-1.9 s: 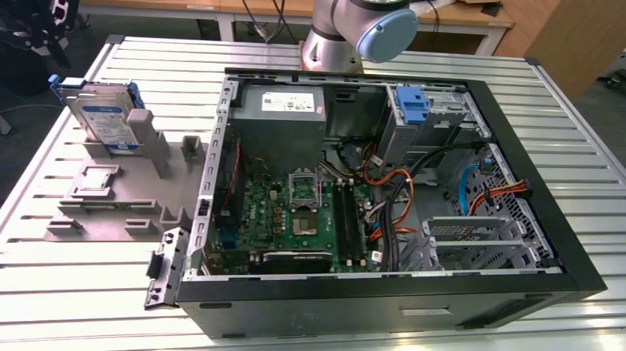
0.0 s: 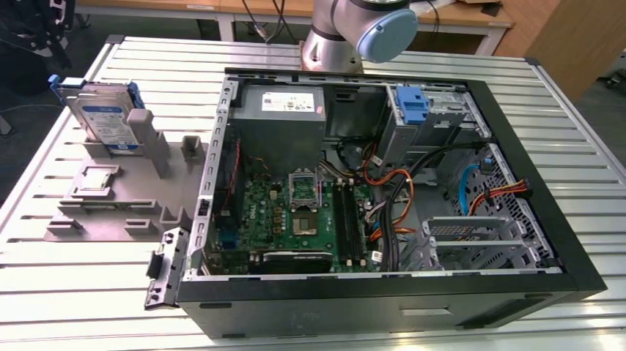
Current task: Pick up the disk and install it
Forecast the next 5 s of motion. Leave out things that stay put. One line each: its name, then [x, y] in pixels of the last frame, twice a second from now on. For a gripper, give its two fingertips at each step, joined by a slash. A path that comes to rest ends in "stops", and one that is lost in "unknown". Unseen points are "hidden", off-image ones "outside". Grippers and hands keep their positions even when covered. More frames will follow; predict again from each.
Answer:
black robot gripper: [67, 68]/[81, 47] [67, 69]/[81, 47] [67, 70]/[81, 49] [67, 73]/[81, 52] [66, 77]/[81, 55] [65, 81]/[81, 58] [64, 85]/[81, 62] [64, 89]/[81, 65] [64, 92]/[82, 69] [65, 95]/[83, 72] [66, 97]/[85, 74]

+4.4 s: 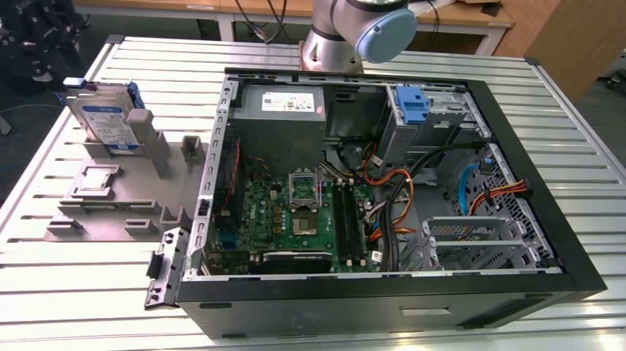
black robot gripper: [65, 95]/[83, 71] [66, 97]/[84, 74] [68, 99]/[86, 76] [70, 101]/[88, 79] [73, 104]/[89, 81] [74, 105]/[90, 83] [75, 107]/[91, 84] [76, 108]/[93, 86] stops

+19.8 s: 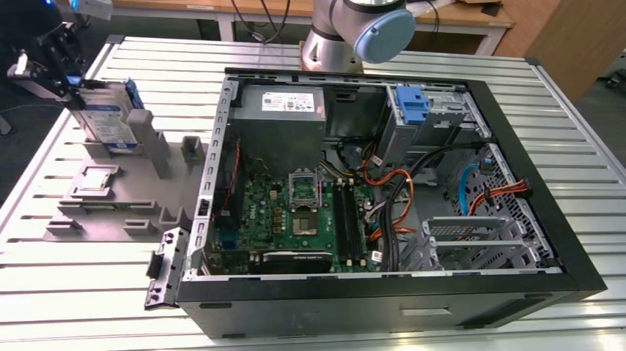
hard disk in blue caddy: [105, 115] [105, 114] [104, 113] [104, 111] [103, 111] [103, 110] [103, 109] [102, 108] [102, 106] [100, 103] [99, 100]
black robot gripper: [83, 109]/[95, 91] [82, 108]/[94, 90] [81, 107]/[93, 89] [80, 105]/[92, 87] [80, 104]/[92, 86] [80, 104]/[91, 85] [79, 103]/[91, 84] [79, 101]/[90, 83] [77, 99]/[89, 81] [75, 96]/[87, 78] [73, 93]/[84, 74]

